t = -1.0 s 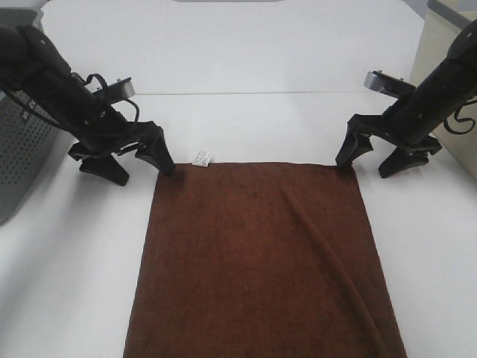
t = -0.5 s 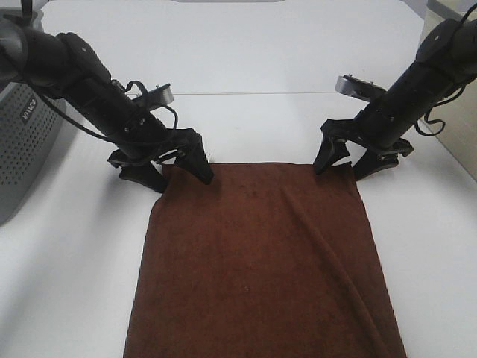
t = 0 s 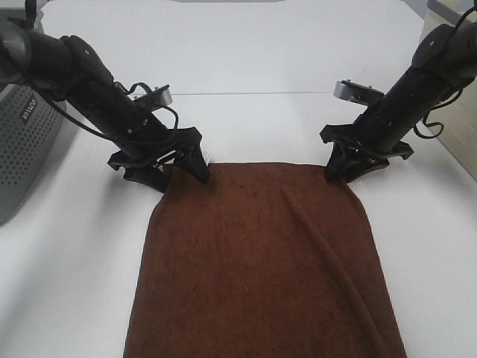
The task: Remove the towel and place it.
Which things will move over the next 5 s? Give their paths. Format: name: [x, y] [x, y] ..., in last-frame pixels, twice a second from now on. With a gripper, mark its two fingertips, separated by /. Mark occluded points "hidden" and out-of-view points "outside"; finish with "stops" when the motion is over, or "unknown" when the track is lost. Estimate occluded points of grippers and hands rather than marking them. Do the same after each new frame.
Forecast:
brown towel: [262, 266] [262, 266] [262, 262] [265, 242] [264, 224] [260, 216] [258, 217] [257, 226] [257, 231] stops
left gripper: [164, 191]/[206, 183] [180, 191]/[188, 189] [185, 169]/[189, 167] [182, 131]/[186, 128] [180, 84]/[195, 76] [191, 73]/[196, 69] [194, 78]/[198, 74] [195, 97]/[199, 92] [197, 108]/[201, 104] [195, 103]/[201, 98] [190, 89]/[201, 84]
right gripper: [329, 177]/[347, 181] [334, 181]/[340, 183] [341, 169]/[345, 171] [341, 118]/[346, 121] [336, 75]/[342, 81] [313, 51]/[322, 55] [309, 53]/[313, 57] [304, 71]/[307, 76] [302, 79]/[310, 87] [302, 79]/[316, 83] [301, 76]/[320, 75]

